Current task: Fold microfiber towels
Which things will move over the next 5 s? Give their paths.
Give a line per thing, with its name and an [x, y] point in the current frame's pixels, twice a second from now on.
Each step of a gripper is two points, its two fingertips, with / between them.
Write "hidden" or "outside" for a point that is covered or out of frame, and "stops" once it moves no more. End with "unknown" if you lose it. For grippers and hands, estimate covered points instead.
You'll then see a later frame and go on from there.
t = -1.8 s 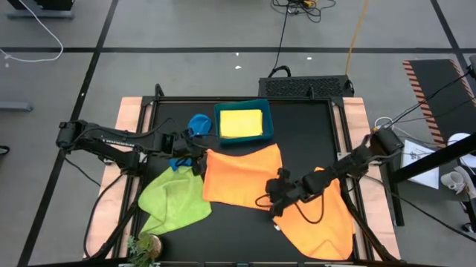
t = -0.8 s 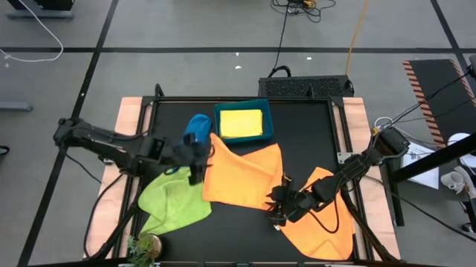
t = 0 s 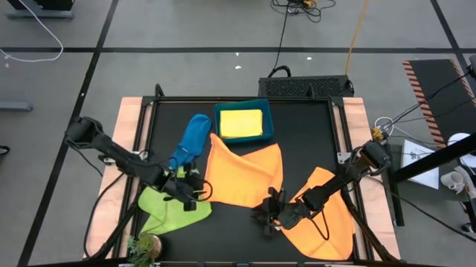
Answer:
orange microfiber towel: [241, 175] [241, 175] [245, 177] [243, 179] [242, 182] [243, 184] [248, 185] [253, 187] stops
left gripper: [207, 192]/[206, 200] [206, 200]/[205, 202] [207, 200]/[207, 202] [204, 206]/[203, 209] [203, 213]/[201, 215] [204, 217]/[203, 219] [207, 218]/[206, 221] [210, 220]/[209, 222] [213, 219]/[212, 222] [216, 218]/[215, 221] [215, 214]/[213, 217]
right gripper: [251, 209]/[252, 217] [256, 203]/[256, 212] [268, 206]/[268, 209] [278, 207]/[278, 210] [282, 208]/[284, 211] [283, 211]/[284, 214] [288, 211]/[289, 214] [293, 211]/[293, 214] stops

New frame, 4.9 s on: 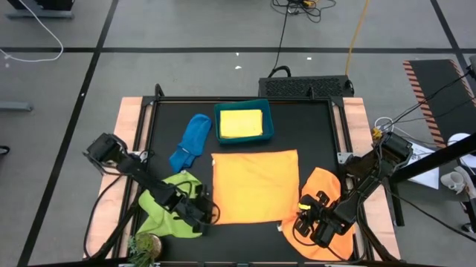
left gripper: [216, 215]/[214, 218] [208, 210]/[207, 213] [206, 208]/[205, 211] [206, 208]/[205, 211] [206, 208]/[205, 211] [207, 203]/[206, 212] [204, 206]/[204, 217] [202, 208]/[201, 220] [204, 210]/[201, 220] [206, 212]/[203, 223] [207, 213]/[204, 223]
right gripper: [297, 212]/[298, 215] [287, 206]/[285, 212] [280, 201]/[278, 209] [280, 200]/[280, 208] [293, 203]/[295, 211] [288, 210]/[288, 218] stops

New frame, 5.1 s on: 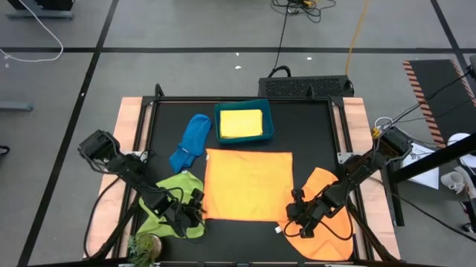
left gripper: [207, 213]/[205, 223] [203, 213]/[201, 218] [202, 214]/[200, 218] [203, 214]/[201, 221] [205, 216]/[202, 222] [205, 218]/[203, 222] [206, 218]/[205, 221] [206, 214]/[205, 216] [206, 210]/[205, 212] stops

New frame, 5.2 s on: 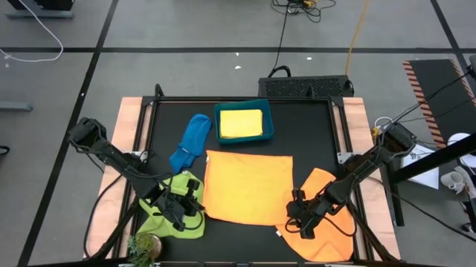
orange microfiber towel: [248, 188] [248, 188] [248, 189] [248, 191] [246, 191] [247, 182] [247, 176] [248, 175] stops
left gripper: [205, 208]/[205, 210] [205, 208]/[205, 210] [205, 208]/[205, 210] [205, 209]/[205, 211] [201, 206]/[199, 208] [202, 182]/[201, 184] [207, 156]/[206, 159] [209, 154]/[208, 156] [211, 152]/[210, 154] [212, 149]/[211, 153] [216, 151]/[215, 158]
right gripper: [286, 214]/[287, 217] [286, 215]/[287, 218] [286, 218]/[286, 220] [283, 223]/[283, 225] [278, 214]/[279, 217] [282, 191]/[283, 194] [287, 175]/[288, 177] [289, 172]/[290, 174] [291, 168]/[292, 171] [291, 165]/[291, 169] [291, 164]/[288, 170]

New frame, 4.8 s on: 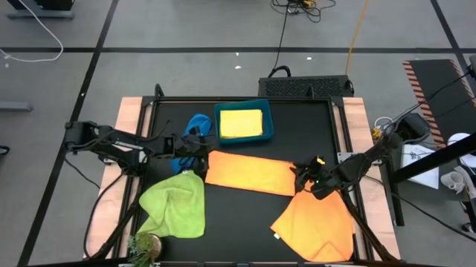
left gripper: [213, 145]/[212, 152] [220, 161]/[219, 167] [222, 169]/[221, 174] [222, 167]/[221, 170] [229, 158]/[226, 165] [252, 194]/[251, 199] [277, 194]/[274, 203] [279, 192]/[274, 205] [278, 193]/[274, 205] [275, 196]/[271, 207] [271, 198]/[268, 208]
right gripper: [292, 162]/[289, 168] [288, 166]/[286, 172] [286, 168]/[284, 173] [287, 168]/[286, 174] [287, 171]/[286, 175] [292, 165]/[292, 169] [290, 166]/[291, 170] [289, 169]/[289, 172] [286, 178]/[286, 181] [281, 186]/[282, 189] [277, 194]/[278, 197]

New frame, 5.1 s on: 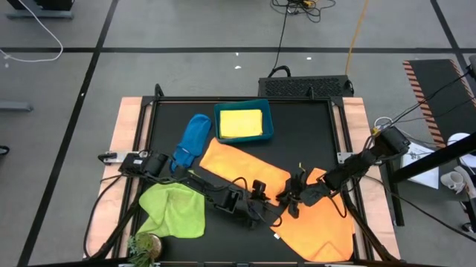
left gripper: [271, 199]/[268, 208] [270, 202]/[267, 211] [269, 205]/[266, 214] [268, 207]/[265, 215] [266, 210]/[264, 216] [264, 214]/[263, 217] [264, 215]/[262, 217] [264, 216]/[262, 218] [263, 214]/[261, 216] [262, 212]/[261, 215] [263, 210]/[262, 217]
right gripper: [276, 196]/[277, 199] [274, 198]/[275, 201] [271, 203]/[272, 206] [268, 206]/[269, 208] [267, 206]/[269, 208] [268, 205]/[270, 208] [273, 200]/[276, 204] [277, 197]/[280, 200] [276, 199]/[278, 201] stops

